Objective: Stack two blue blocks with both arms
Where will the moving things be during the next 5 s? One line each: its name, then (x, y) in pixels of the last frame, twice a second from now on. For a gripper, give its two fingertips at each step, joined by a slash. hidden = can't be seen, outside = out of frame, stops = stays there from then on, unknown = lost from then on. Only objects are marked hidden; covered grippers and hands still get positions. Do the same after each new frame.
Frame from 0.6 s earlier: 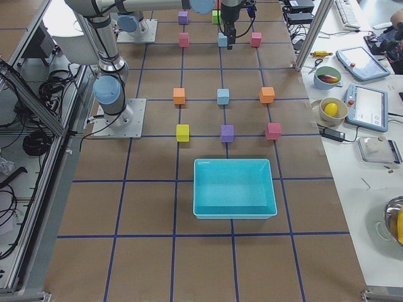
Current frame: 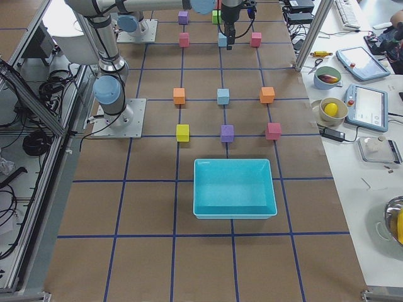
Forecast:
light blue block: (223, 96) (223, 96) (223, 96) (223, 96) (223, 96) (223, 96) (223, 96) (224, 93) (224, 90) (224, 84) (223, 74)
right gripper: (229, 50)/(229, 43) (229, 50)/(229, 44) (228, 51)/(228, 44) (228, 51)/(228, 45) (228, 52)/(228, 46) (228, 54)/(228, 47) (230, 76)/(230, 68) (230, 82)/(230, 75) (229, 87)/(229, 81) (228, 88)/(228, 81) (227, 78)/(226, 72)

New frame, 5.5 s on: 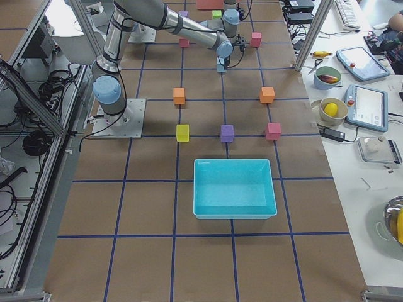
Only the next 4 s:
left gripper: (224, 39)/(224, 35) (224, 44)/(224, 39) (224, 49)/(224, 44) (223, 54)/(223, 49) (222, 58)/(222, 52) (223, 60)/(223, 53) outside outside outside
right gripper: (225, 69)/(225, 62) (227, 59)/(227, 53) (229, 50)/(229, 44) (232, 47)/(232, 41) (234, 47)/(234, 40) stops

